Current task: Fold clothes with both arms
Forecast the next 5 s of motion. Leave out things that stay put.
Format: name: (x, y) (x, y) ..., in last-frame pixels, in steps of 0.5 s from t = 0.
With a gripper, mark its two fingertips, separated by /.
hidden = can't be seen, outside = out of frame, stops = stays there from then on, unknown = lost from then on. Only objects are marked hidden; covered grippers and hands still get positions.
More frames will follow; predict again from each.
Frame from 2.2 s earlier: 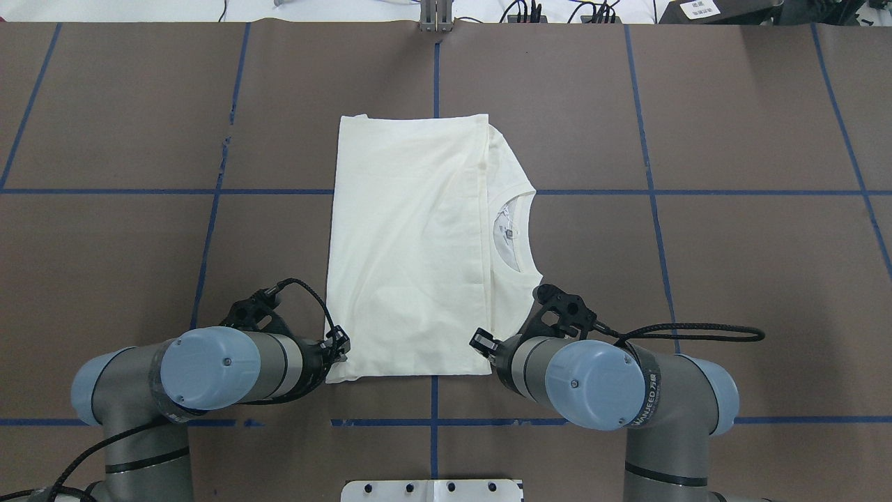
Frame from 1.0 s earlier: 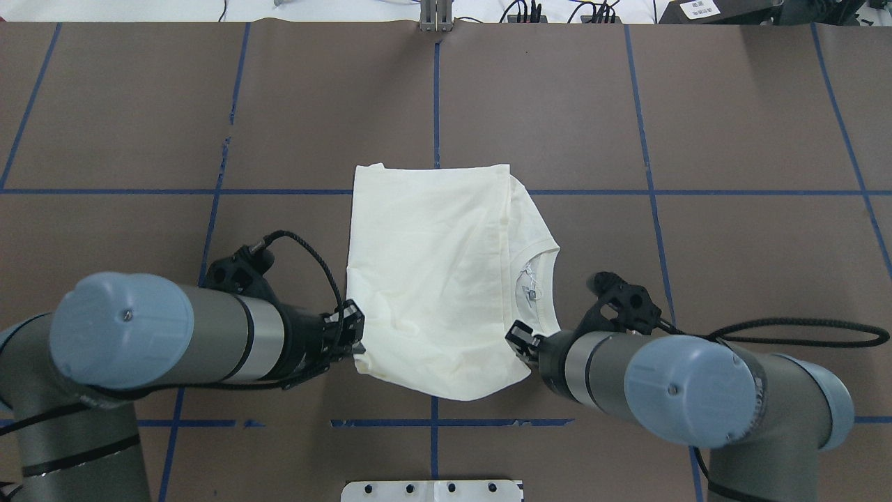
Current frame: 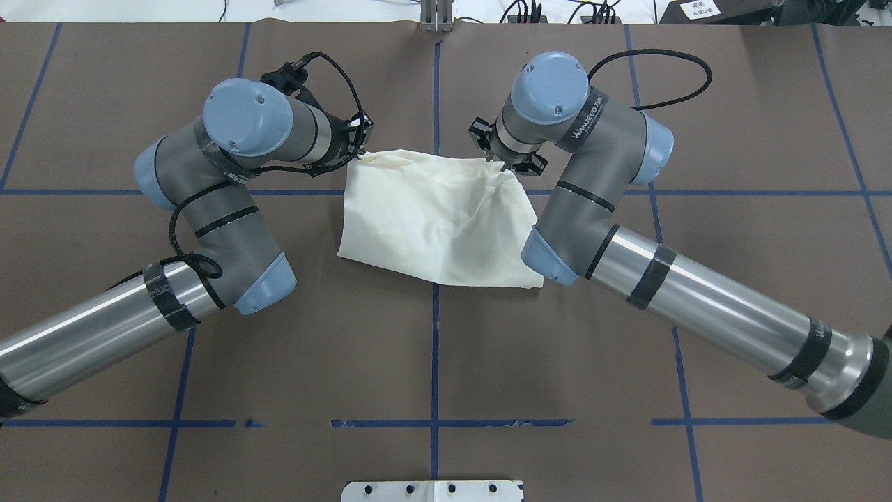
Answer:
robot's left gripper: (358, 148)/(359, 147) (316, 128)/(349, 104) (297, 139)/(332, 113) (311, 159)/(316, 156) (343, 193)/(343, 193) (359, 230)/(359, 230) (353, 263)/(353, 263) (336, 296)/(336, 296) (390, 262)/(390, 262) (407, 276)/(408, 275) (367, 258)/(367, 258)
robot's right gripper: (490, 156)/(504, 165) (487, 126)/(527, 146) (491, 129)/(529, 151) (507, 156)/(510, 157) (507, 159)/(507, 159) (502, 157)/(502, 157) (501, 157)/(501, 157) (499, 155)/(499, 155) (510, 154)/(510, 154) stops

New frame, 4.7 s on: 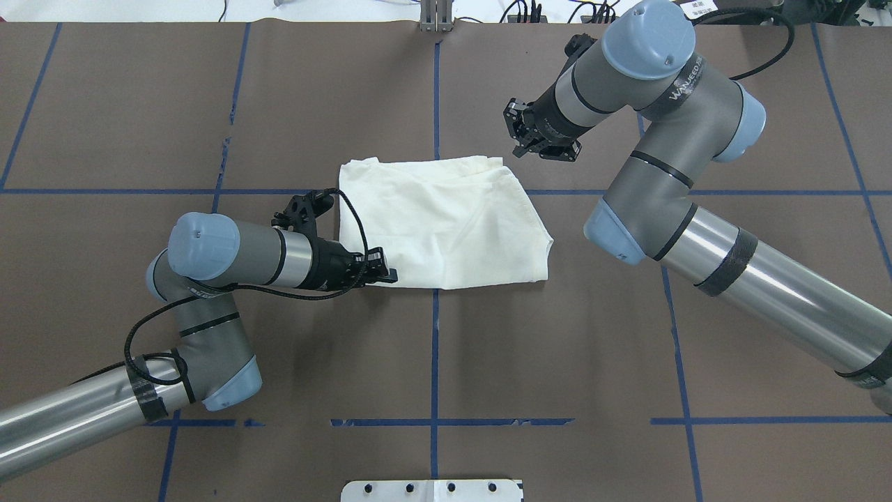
robot's left gripper: (397, 275)/(397, 275) (352, 256)/(353, 255) (326, 264)/(327, 264) (266, 244)/(267, 244) (98, 189)/(98, 189) outside outside outside outside outside outside
robot's right gripper: (517, 152)/(517, 152) (516, 153)/(516, 153) (516, 153)/(516, 153) (561, 146)/(561, 146) (712, 123)/(713, 123) (863, 163)/(874, 166) outside outside outside outside outside

